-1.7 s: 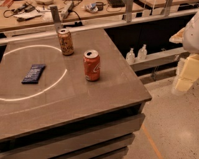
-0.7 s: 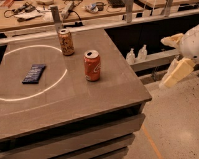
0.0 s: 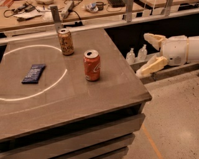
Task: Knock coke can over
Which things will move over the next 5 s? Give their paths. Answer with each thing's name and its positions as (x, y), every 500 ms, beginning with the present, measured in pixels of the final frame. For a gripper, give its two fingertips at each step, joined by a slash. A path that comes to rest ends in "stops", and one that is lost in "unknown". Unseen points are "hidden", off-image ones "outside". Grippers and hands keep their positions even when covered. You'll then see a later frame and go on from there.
red coke can: (92, 66) (92, 66) (92, 66) (92, 66) (92, 66) (92, 66) (92, 66) (92, 63) (90, 55) (89, 50) (88, 45)
robot gripper: (138, 74)/(145, 36) (134, 74)/(142, 37) (122, 76)/(131, 40) (108, 79)/(117, 44) (97, 83)/(107, 49) (91, 86)/(100, 53) (88, 81)/(96, 56) (86, 72)/(92, 56) (86, 63)/(91, 48) (85, 59)/(90, 43) (85, 56)/(89, 37)

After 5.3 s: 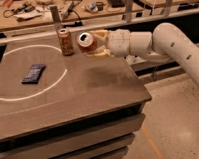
red coke can: (87, 42) (89, 46) (93, 49) (93, 51) (94, 49) (95, 46) (95, 43) (98, 48) (100, 52) (101, 59) (100, 60)
robot gripper: (84, 54)/(88, 34) (87, 56)/(86, 36) (91, 55)/(89, 38) (92, 56)/(88, 40) (92, 54)/(88, 40) (92, 50)/(88, 40) (92, 47)/(87, 40) (93, 49)/(90, 47) (95, 51)/(92, 53) (99, 55)/(94, 62) (101, 54)/(93, 65)

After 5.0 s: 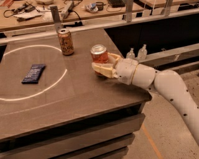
red coke can: (100, 60) (100, 61) (99, 61) (99, 61) (99, 61) (99, 59) (99, 60) (98, 63) (97, 66) (97, 69) (100, 72)
robot gripper: (101, 54)/(93, 65) (100, 55)/(92, 66) (100, 55)/(92, 67) (100, 55)/(91, 67) (99, 55)/(91, 67) (99, 53)/(91, 65) (99, 54)/(91, 67) (98, 57)/(90, 70) (98, 60)/(89, 72) (99, 61)/(88, 77) (103, 59)/(85, 87)

